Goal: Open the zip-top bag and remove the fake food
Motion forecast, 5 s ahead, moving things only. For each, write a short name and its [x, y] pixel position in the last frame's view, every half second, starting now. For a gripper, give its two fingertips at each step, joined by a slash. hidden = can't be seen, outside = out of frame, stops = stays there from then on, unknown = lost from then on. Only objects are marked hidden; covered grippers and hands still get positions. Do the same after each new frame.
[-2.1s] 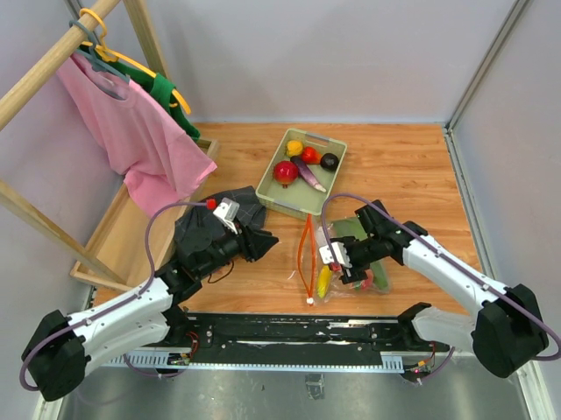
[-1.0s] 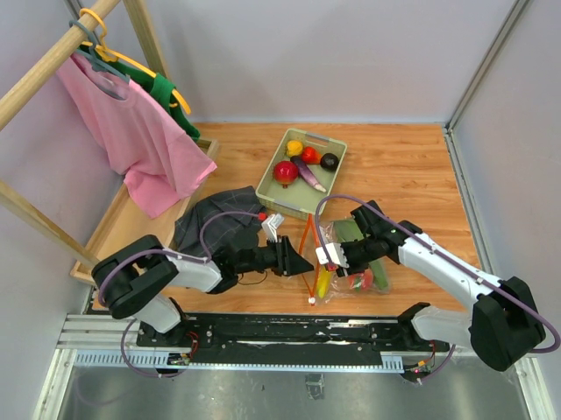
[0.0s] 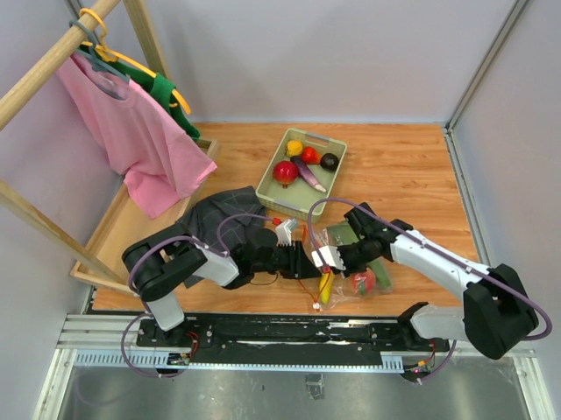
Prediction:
yellow banana: [328, 281] [325, 278] [325, 276] [325, 274] [322, 269] [313, 262] [306, 257] [304, 255] [300, 255] [288, 258] [274, 254]
robot's left gripper: [316, 274]/[321, 274] [316, 277]/[323, 278] [320, 274]/[330, 275] [321, 272]/[329, 273] [318, 267]/[325, 268] [305, 260]/[313, 261] [302, 248]/[318, 252] [303, 248]/[312, 250] [305, 250]/[312, 251] [288, 253]/[296, 255] [269, 252]/[278, 253]
robot's right gripper: [337, 272]/[336, 271] [336, 272]/[336, 272] [333, 269]/[333, 269] [333, 267]/[333, 266] [332, 263]/[332, 260] [332, 263]/[331, 259] [333, 262]/[332, 256] [332, 260]/[332, 254] [332, 261]/[331, 255] [333, 260]/[333, 253] [335, 259]/[334, 251]

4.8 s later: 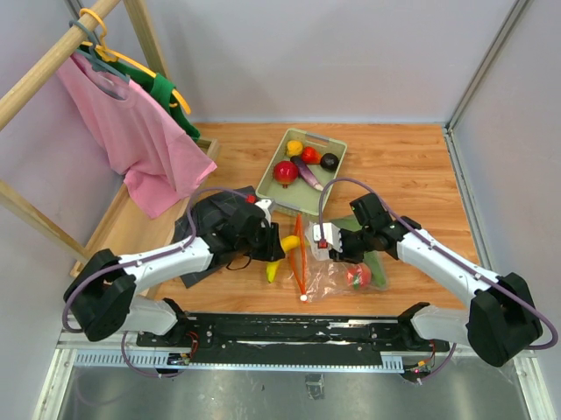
yellow banana: [280, 255] [264, 251] [253, 244] [261, 219] [286, 184] [310, 163] [318, 170] [311, 180] stops
robot's left gripper: [275, 253]/[284, 255] [255, 251]/[265, 252] [242, 246]/[252, 247] [250, 222]/[261, 223] [274, 188]/[284, 189] [298, 167]/[308, 166] [305, 163]/[315, 163] [295, 161]/[315, 160] [293, 158]/[320, 156] [302, 152]/[330, 154] [298, 164]/[321, 172]
robot's right gripper: [334, 260]/[333, 253] [336, 259]/[335, 251] [338, 257]/[337, 248] [342, 251]/[343, 242] [343, 250]/[344, 240] [344, 250]/[344, 240] [344, 249]/[345, 239] [345, 249]/[345, 239] [345, 249]/[345, 239] [345, 252]/[345, 241] [344, 257]/[344, 244]

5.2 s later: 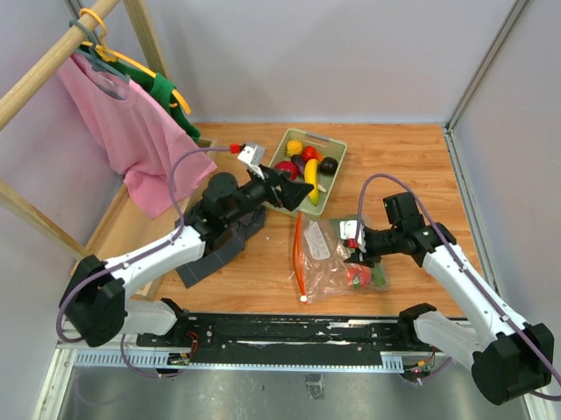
clear zip-top bag with orange zipper: [338, 256] [338, 256] [338, 256] [337, 255] [335, 254] [331, 253] [331, 252] [330, 253] [327, 254] stops
red-orange peach: [359, 275] [359, 275] [359, 275] [358, 274] [355, 273] [350, 271] [340, 270] [332, 270] [324, 270] [322, 268] [319, 267]
green leafy vegetable: [359, 249] [359, 249] [359, 249] [358, 247] [355, 246] [353, 246] [352, 246] [350, 246] [346, 248] [343, 249] [341, 249]
robot's left gripper: [292, 174]/[312, 185] [269, 208]/[282, 222] [265, 241]/[270, 246] [270, 254]/[274, 255] [286, 262]/[290, 263] [295, 264]/[300, 265] [304, 267]/[310, 268] [307, 267]/[313, 269] [309, 270]/[310, 270] [309, 269]/[315, 270] [309, 269]/[319, 272]
robot's right gripper: [345, 261]/[344, 246] [349, 269]/[343, 245] [365, 281]/[356, 256] [368, 283]/[360, 259] [364, 276]/[358, 256] [360, 272]/[356, 258] [351, 270]/[349, 262] [346, 269]/[344, 257] [339, 271]/[336, 260] [337, 268]/[336, 263] [336, 270]/[335, 266]

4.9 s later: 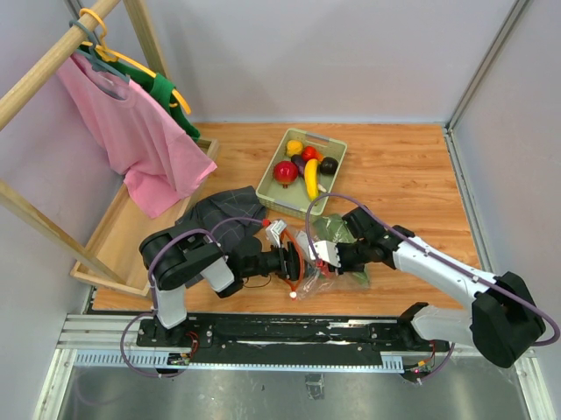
red-orange peach: [320, 267] [316, 266] [314, 265] [309, 268] [300, 272] [295, 276] [292, 274] [285, 265] [278, 266] [272, 270] [268, 252]
robot's left gripper: [309, 269]/[319, 272] [310, 268]/[323, 271] [313, 265]/[326, 268] [315, 265]/[326, 267] [304, 269]/[314, 270] [296, 268]/[305, 266] [291, 265]/[301, 264] [280, 254]/[294, 256] [277, 256]/[293, 261] [267, 263]/[285, 270] [262, 243]/[280, 250]
robot's right gripper: [336, 270]/[335, 265] [332, 270]/[332, 268] [329, 270]/[328, 269] [330, 270]/[329, 269] [332, 267]/[332, 266] [338, 265]/[338, 263] [341, 261]/[341, 258] stops

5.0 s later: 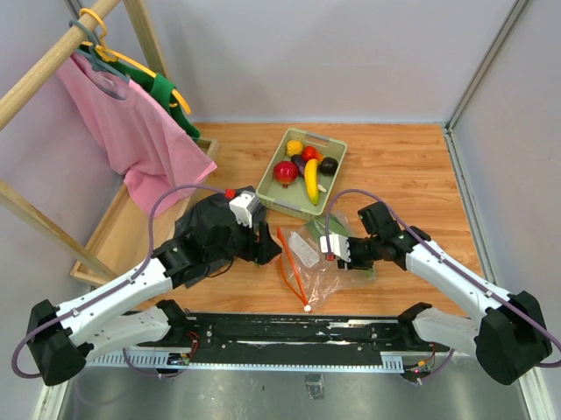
red-orange peach: [268, 251] [280, 217] [291, 189] [298, 182] [296, 192] [301, 198] stops
robot's left gripper: [262, 241]/[281, 248] [274, 207]/[294, 213] [284, 180]/[304, 185] [291, 172]/[311, 176] [287, 172]/[312, 177] [285, 171]/[312, 176] [287, 165]/[314, 171] [276, 199]/[291, 208] [268, 251]/[271, 252] [276, 272]/[280, 273] [287, 271]/[292, 272]
robot's right gripper: [344, 265]/[343, 256] [348, 265]/[347, 256] [351, 263]/[350, 254] [352, 262]/[352, 253] [353, 262]/[353, 253] [353, 262]/[353, 253] [352, 265]/[353, 251] [351, 262]/[353, 240] [349, 254]/[354, 236] [351, 258]/[357, 241] [351, 260]/[356, 245]

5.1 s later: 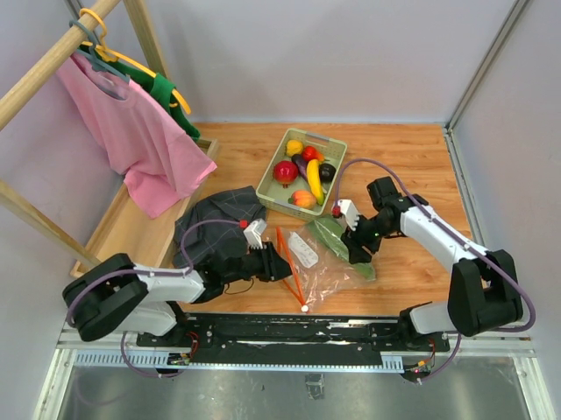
clear zip-top bag with orange zipper: [322, 261] [321, 261] [321, 262] [321, 261] [317, 261] [316, 266] [317, 266] [316, 264] [314, 262] [313, 258] [311, 250]
green leafy vegetable: [339, 247] [336, 251] [332, 255] [329, 255] [325, 255] [326, 258] [327, 259] [326, 258] [324, 256] [324, 252] [324, 244]
robot's left gripper: [292, 269]/[297, 269] [306, 271]/[312, 271] [312, 272]/[317, 273] [328, 267]/[329, 267] [321, 265]/[322, 265] [314, 275]/[318, 274] [319, 274]/[328, 271] [320, 269]/[325, 266] [325, 268]/[330, 266] [321, 265]/[326, 263] [325, 260]/[328, 259]
robot's right gripper: [350, 261]/[355, 247] [349, 265]/[350, 259] [343, 265]/[344, 264] [339, 265]/[339, 264] [339, 260]/[339, 259] [339, 266]/[341, 262] [338, 271]/[338, 269] [334, 270]/[335, 267] [332, 272]/[336, 263] [334, 260]/[334, 259] [335, 254]/[335, 253]

